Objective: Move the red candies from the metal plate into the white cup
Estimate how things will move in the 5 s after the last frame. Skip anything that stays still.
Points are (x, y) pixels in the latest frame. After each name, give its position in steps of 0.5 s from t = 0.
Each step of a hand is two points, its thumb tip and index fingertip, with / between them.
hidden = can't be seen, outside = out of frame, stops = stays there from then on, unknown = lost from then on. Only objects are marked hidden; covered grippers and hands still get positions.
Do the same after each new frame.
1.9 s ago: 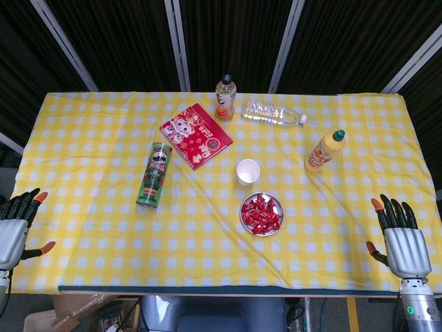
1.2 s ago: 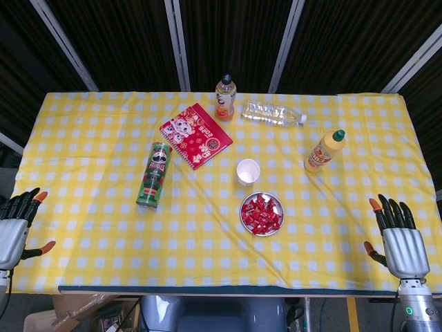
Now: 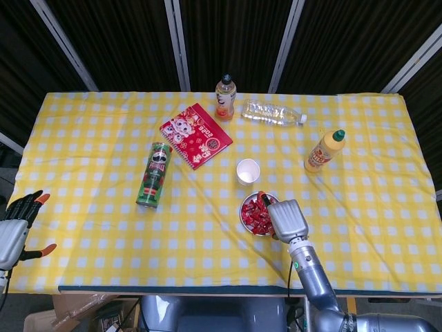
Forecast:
red wrapped candy: (260, 203) (260, 203) (259, 205) (259, 212) (257, 213) (253, 205) (245, 188) (239, 167) (240, 167) (243, 171) (247, 175)
right robot hand: (267, 223)/(260, 193) (266, 223)/(259, 199) (265, 222)/(259, 202) (263, 220)/(262, 209) (258, 217)/(258, 210) (255, 208)/(253, 201) (246, 192)/(245, 183) (239, 169)/(239, 161) (239, 169)/(239, 158) (242, 172)/(241, 157) (247, 185)/(244, 167)

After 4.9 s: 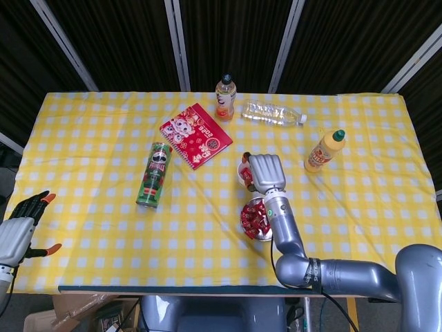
red wrapped candy: (251, 221) (251, 221) (251, 220) (252, 220) (255, 218) (254, 205) (252, 188) (250, 169) (249, 168) (249, 173) (250, 176)
right robot hand: (246, 176)/(244, 160) (251, 217)/(246, 194) (255, 221)/(251, 204) (257, 222)/(254, 210) (258, 221)/(257, 213) (256, 208)/(255, 201) (253, 191)/(253, 184) (251, 172)/(250, 165) (250, 170)/(248, 162) (247, 174)/(245, 160) (256, 189)/(251, 167)

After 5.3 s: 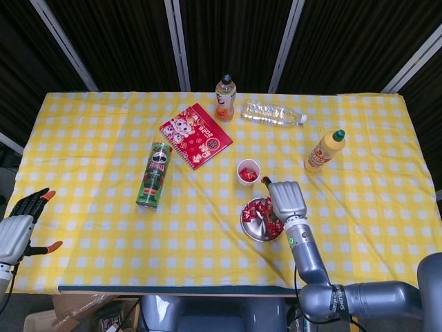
red wrapped candy: (271, 227) (271, 225) (269, 223) (271, 221) (269, 219) (261, 203) (253, 179) (249, 170) stops
red wrapped candy: (262, 210) (262, 210) (262, 210) (262, 213) (260, 216) (259, 222) stops
right robot hand: (269, 207)/(263, 182) (270, 227)/(267, 205) (270, 226)/(269, 211) (271, 224)/(271, 216) (268, 221)/(267, 216) (260, 206)/(259, 200) (254, 182)/(253, 177) (251, 174)/(249, 166) (247, 176)/(244, 162) (254, 192)/(250, 172) (266, 214)/(262, 191)

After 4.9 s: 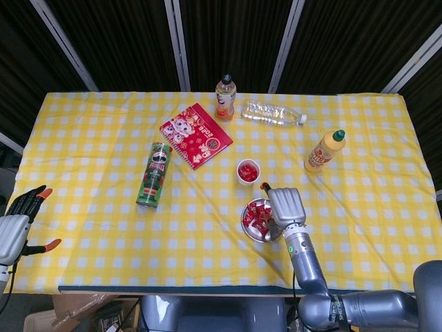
red wrapped candy: (259, 224) (259, 224) (258, 221) (258, 218) (258, 215) (259, 207) (253, 182) (247, 169) (246, 171) (246, 172) (249, 173)
right robot hand: (267, 212)/(262, 188) (265, 223)/(262, 203) (261, 223)/(258, 207) (258, 220)/(257, 212) (257, 217)/(256, 212) (258, 209)/(257, 204) (252, 184)/(251, 179) (245, 171)/(244, 166) (242, 176)/(240, 160) (242, 184)/(239, 161) (254, 203)/(252, 182)

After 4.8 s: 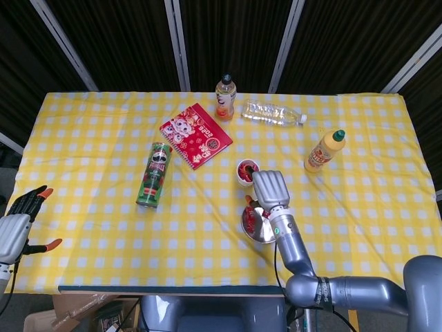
red wrapped candy: (267, 212) (267, 212) (268, 210) (268, 212) (269, 213) (265, 212) (256, 198) (247, 179) (243, 173) (244, 175) (245, 177)
right robot hand: (247, 196)/(245, 172) (264, 215)/(262, 197) (271, 217)/(270, 205) (269, 217)/(268, 208) (267, 216)/(267, 210) (263, 215)/(262, 209) (253, 200)/(252, 194) (245, 180)/(244, 175) (239, 177)/(237, 162) (240, 185)/(238, 164) (252, 203)/(250, 183)

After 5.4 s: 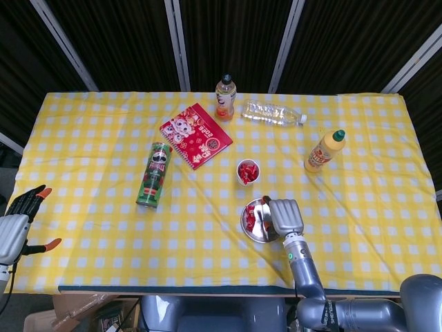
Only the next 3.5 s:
red wrapped candy: hidden (276, 216) (278, 218) (271, 203) (263, 181) (255, 170) (252, 166) (253, 166)
right robot hand: (264, 222)/(262, 203) (274, 223)/(274, 210) (278, 221)/(277, 214) (269, 205)/(268, 199) (260, 184)/(260, 177) (253, 173)/(252, 165) (251, 172)/(250, 160) (259, 175)/(256, 160)

